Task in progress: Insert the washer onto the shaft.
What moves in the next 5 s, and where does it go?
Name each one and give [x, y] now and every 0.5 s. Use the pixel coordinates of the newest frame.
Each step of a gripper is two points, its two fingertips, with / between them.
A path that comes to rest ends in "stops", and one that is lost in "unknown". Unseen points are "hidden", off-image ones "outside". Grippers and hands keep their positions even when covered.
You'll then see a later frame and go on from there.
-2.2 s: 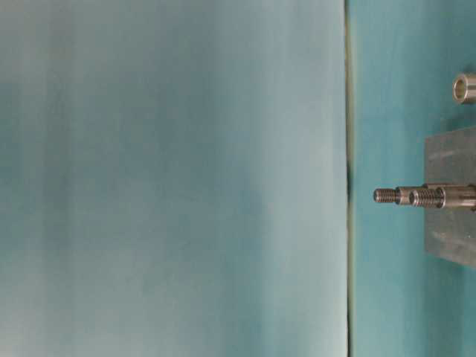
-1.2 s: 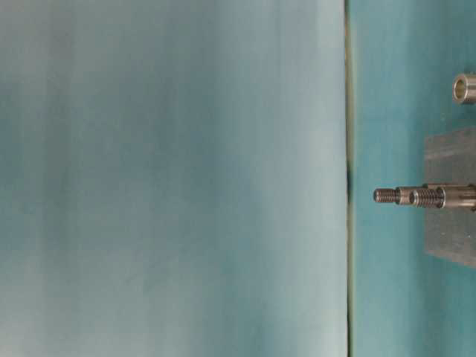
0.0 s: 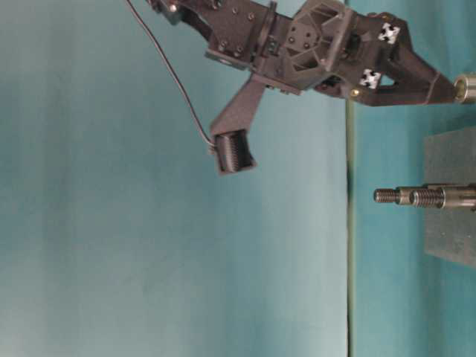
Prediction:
small metal washer sleeve: [466, 89] [466, 89] [466, 89] [466, 89] [466, 87] [412, 107] [365, 164] [364, 192] [376, 193] [384, 194] [406, 195]
robot's right gripper: [456, 100]/[421, 96] [472, 101]/[434, 97] outside/[446, 91] outside/[449, 96] outside/[461, 95] [409, 110]/[395, 108] [354, 188]/[342, 181] [374, 203]/[361, 195] [377, 207]/[364, 199] [393, 205]/[379, 197] [406, 218]/[373, 198]

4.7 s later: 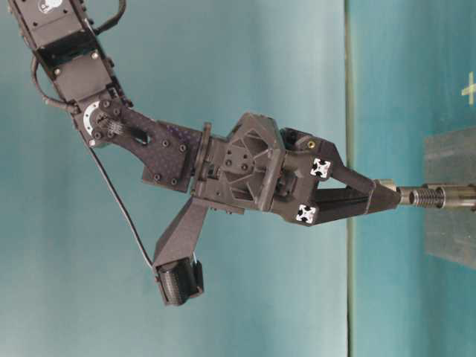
small metal washer sleeve: [385, 193] [419, 196] stops
large metal washer sleeve: hidden hidden hidden hidden hidden hidden hidden hidden hidden [402, 135] [392, 192]
robot's right gripper: [393, 205]/[379, 197] [405, 218]/[375, 197] [401, 212]/[374, 190] [409, 223]/[382, 199] [391, 156]/[368, 140] outside/[444, 75] outside outside outside [421, 134]/[407, 130] [398, 210]/[385, 201]

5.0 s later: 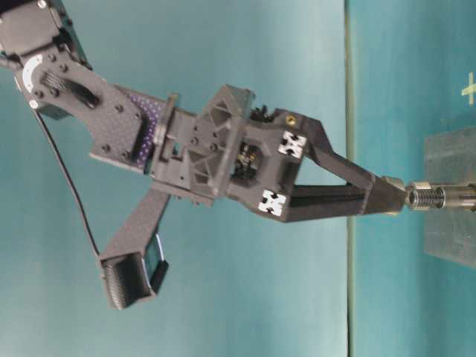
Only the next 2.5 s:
large metal washer sleeve: [391, 196] [420, 196] [441, 197] [461, 198] stops
robot's right gripper: [398, 211]/[385, 202] [430, 206]/[413, 198] [437, 214]/[419, 205] [460, 222]/[421, 203] [442, 228]/[407, 207] [468, 231]/[426, 212]

